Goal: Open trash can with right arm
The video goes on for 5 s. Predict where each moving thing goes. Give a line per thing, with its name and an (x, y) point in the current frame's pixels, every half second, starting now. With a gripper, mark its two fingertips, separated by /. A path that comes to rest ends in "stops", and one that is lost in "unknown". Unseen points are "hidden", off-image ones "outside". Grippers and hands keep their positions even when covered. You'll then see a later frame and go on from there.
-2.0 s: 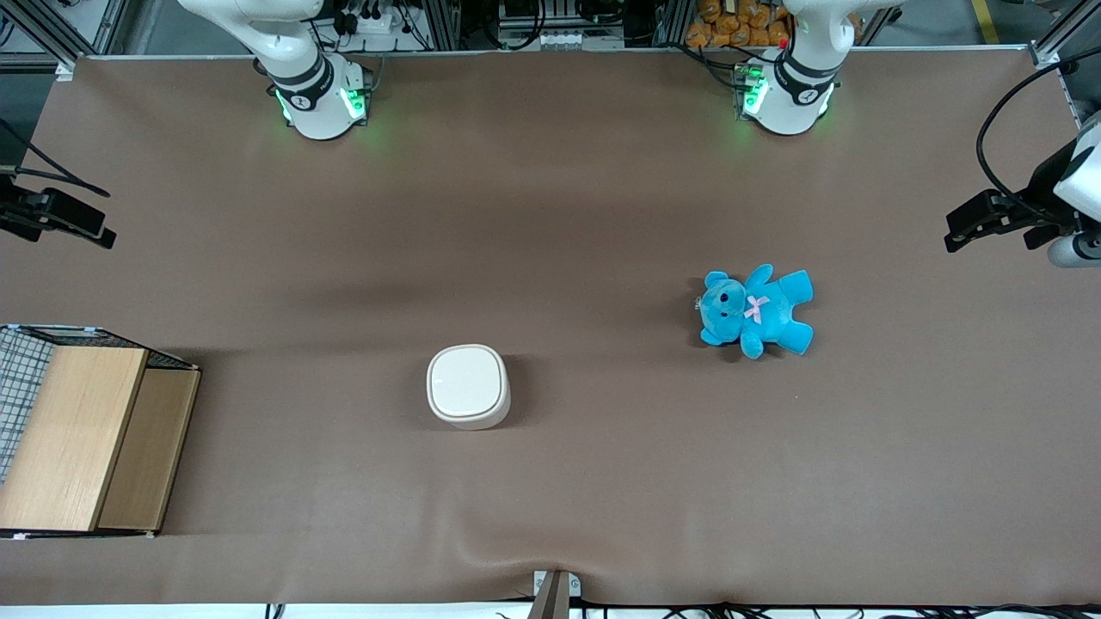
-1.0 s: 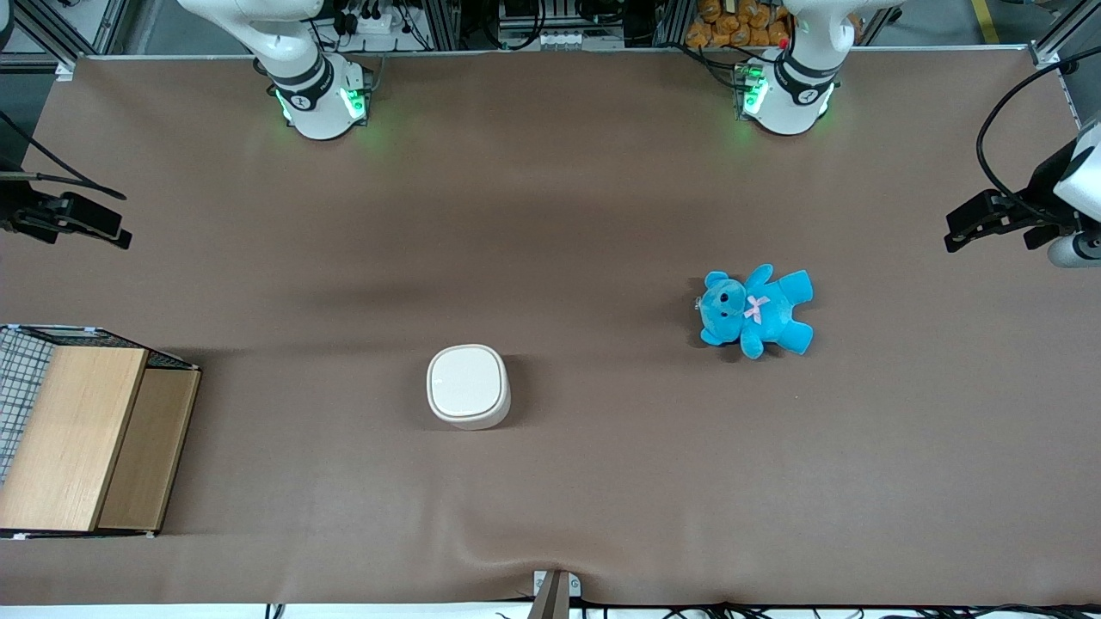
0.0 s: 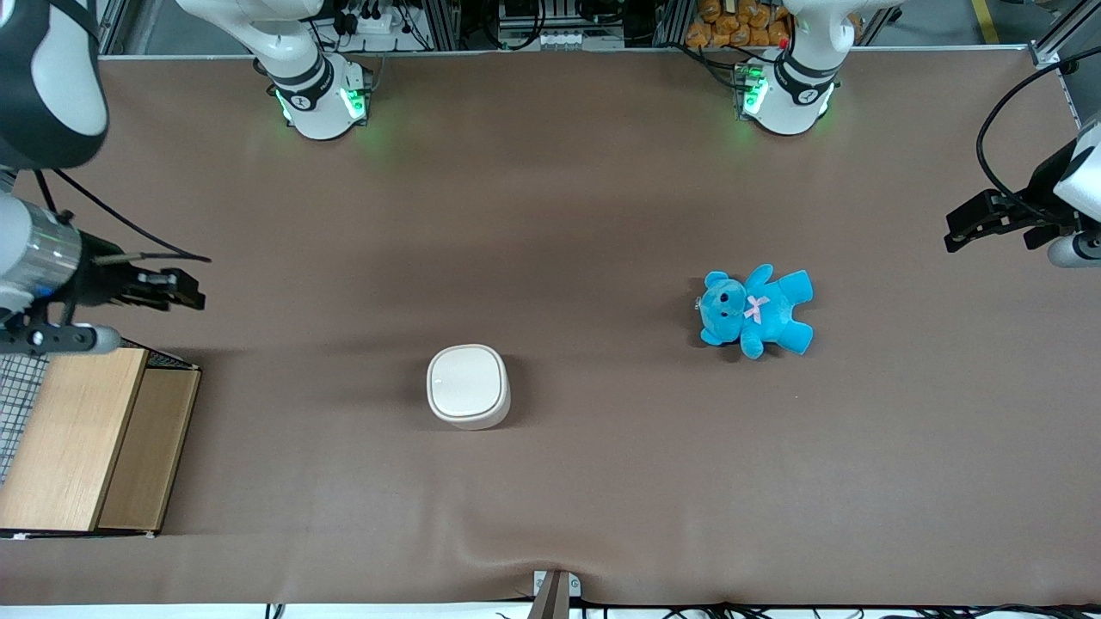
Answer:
gripper: (169, 304)/(204, 303) (262, 340)/(264, 340) (338, 371)/(339, 371) (399, 400)/(400, 401) (428, 401)/(429, 401) (445, 392)/(446, 392) stops

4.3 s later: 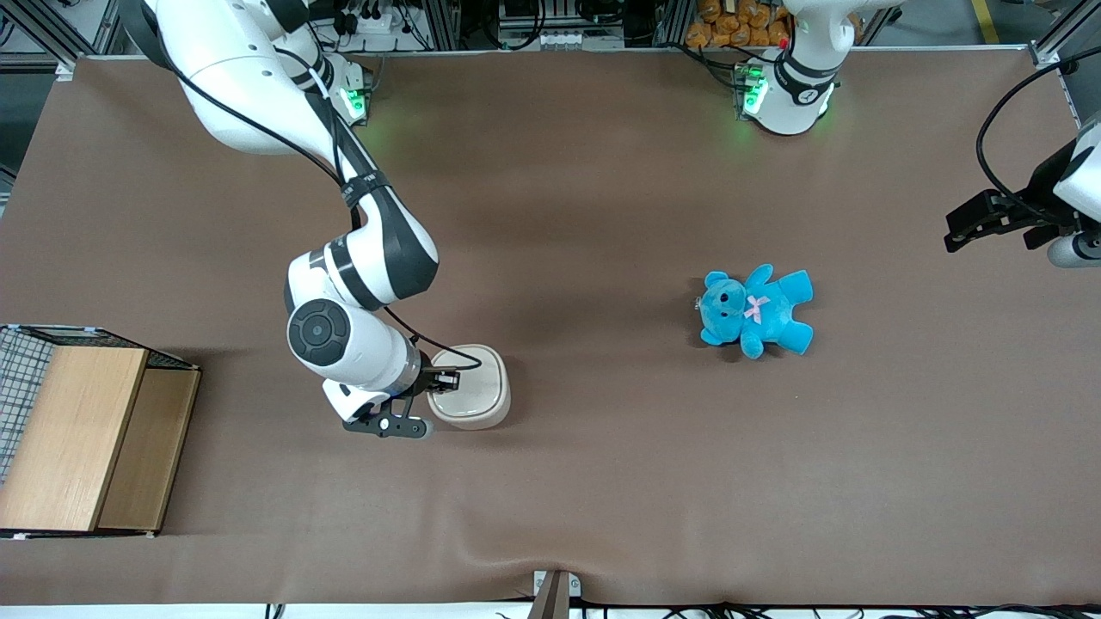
gripper: (440, 388)/(440, 388) (440, 388)/(440, 388) (439, 389)/(439, 389) (440, 388)/(440, 388) (448, 382)/(449, 382) (472, 367)/(472, 367) (494, 349)/(495, 349) (466, 327)/(486, 334) (391, 309)/(438, 331) (302, 299)/(353, 318) (228, 272)/(288, 284)

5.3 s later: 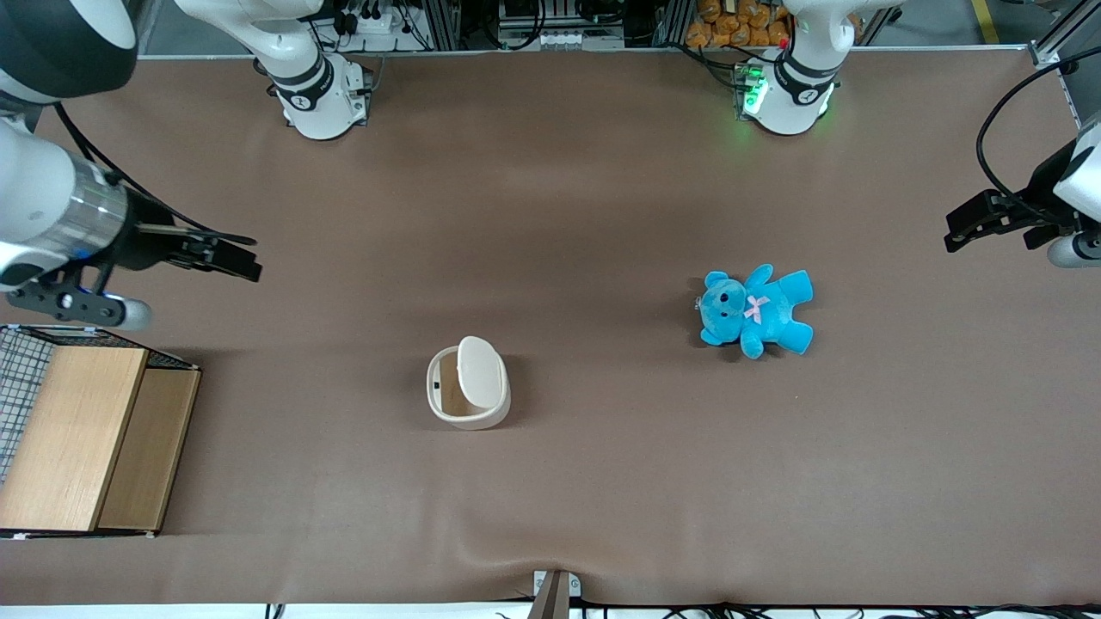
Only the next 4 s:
gripper: (196, 262)/(258, 273) (162, 241)/(223, 249) (108, 245)/(170, 250) (100, 247)/(164, 251) (96, 248)/(161, 252) (94, 248)/(159, 252) (89, 248)/(155, 252) (63, 250)/(131, 251) (61, 250)/(130, 251)

